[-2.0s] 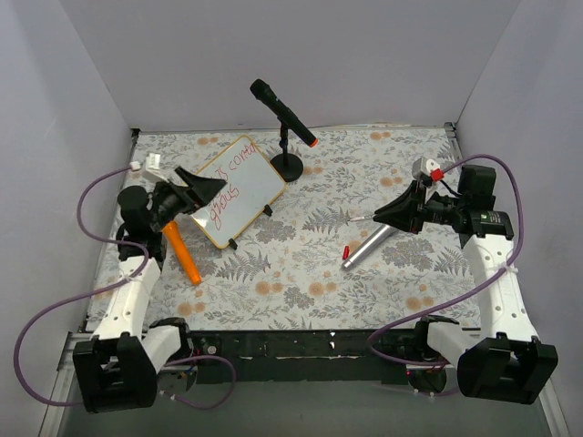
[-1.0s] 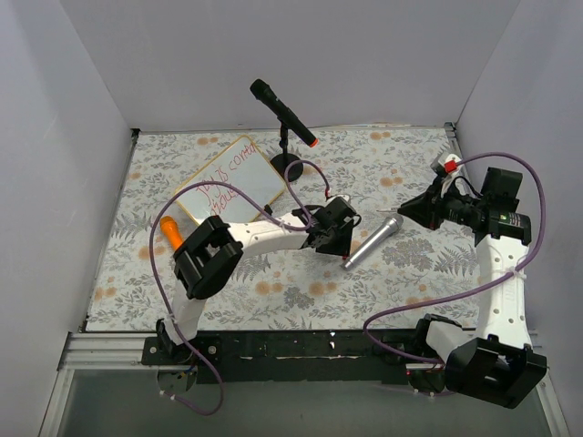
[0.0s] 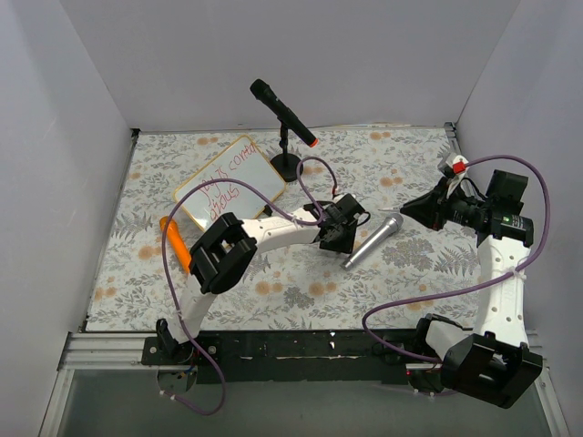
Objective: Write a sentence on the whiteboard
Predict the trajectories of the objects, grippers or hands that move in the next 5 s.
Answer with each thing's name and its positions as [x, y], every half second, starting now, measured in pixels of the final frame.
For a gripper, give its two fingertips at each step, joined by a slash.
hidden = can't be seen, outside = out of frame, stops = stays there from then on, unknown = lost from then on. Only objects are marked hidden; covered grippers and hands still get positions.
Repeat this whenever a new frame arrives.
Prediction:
white marker pen: [399, 209] [399, 209] [399, 210] [396, 211] [396, 211] [394, 212] [390, 216] [369, 234] [349, 251] [341, 259] [339, 261]
red marker cap: hidden [339, 247] [329, 249] [307, 255] [303, 254] [302, 254] hidden hidden [314, 273] stops
robot's left gripper: [335, 250]/[347, 252] [336, 244]/[344, 246] [325, 248]/[330, 250] [301, 250]/[309, 255] [296, 251]/[304, 255] [299, 253]/[302, 255] [302, 255]/[305, 257] [318, 264]/[320, 267] [314, 275]/[315, 278] stops
robot's right gripper: [402, 206]/[403, 205] [401, 207]/[402, 205] [401, 206]/[402, 205] [399, 208]/[400, 207] [399, 208]/[400, 207] [398, 209]/[399, 208] [393, 212]/[394, 210] [370, 222]/[370, 220] [352, 246]/[352, 244] [344, 254]/[344, 252] [342, 257]/[342, 255]

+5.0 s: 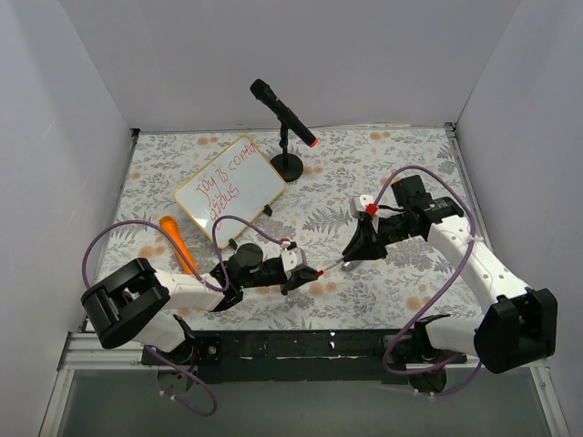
robot's right gripper: [342, 257]/[341, 255] [340, 258]/[340, 256] [339, 256]/[339, 255] [339, 257]/[339, 255] [339, 257]/[339, 255] [339, 257]/[339, 256] [339, 256]/[339, 255] [337, 258]/[337, 256] [334, 261]/[334, 260] stops

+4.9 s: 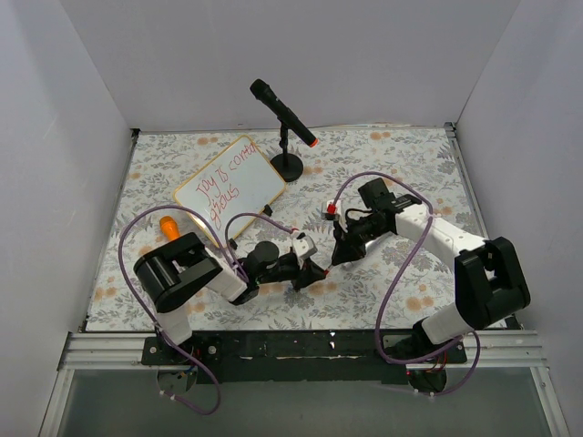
robot's left gripper: [325, 272]/[327, 275] [326, 270]/[327, 273] [328, 266]/[329, 269] [327, 266]/[328, 269] [332, 240]/[337, 250] [315, 245]/[325, 265] [313, 267]/[322, 285] [321, 270]/[329, 283] [324, 275]/[325, 277] [324, 268]/[325, 271] [322, 264]/[323, 267]

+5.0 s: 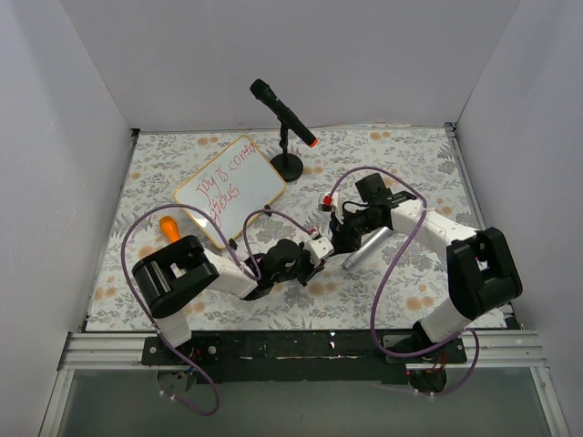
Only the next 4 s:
white marker pen: [333, 250] [331, 252] [328, 251] [334, 225] [339, 216] [343, 221] [347, 223] stops
red marker cap: hidden hidden [319, 268] [328, 246] [335, 236] [340, 239] [345, 239] stops
robot's left gripper: [323, 263]/[325, 266] [319, 267]/[321, 269] [318, 272]/[320, 274] [330, 251]/[333, 252] [332, 241]/[335, 242] [319, 237]/[338, 240] [256, 182]/[283, 185] [215, 192]/[245, 196] [209, 197]/[239, 201]
robot's right gripper: [327, 253]/[327, 252] [328, 258]/[328, 250] [346, 231]/[346, 213] [368, 247]/[374, 227] [379, 241]/[391, 222] [382, 239]/[395, 222] [403, 205]/[422, 187] [419, 185]/[449, 175] [425, 184]/[461, 176]

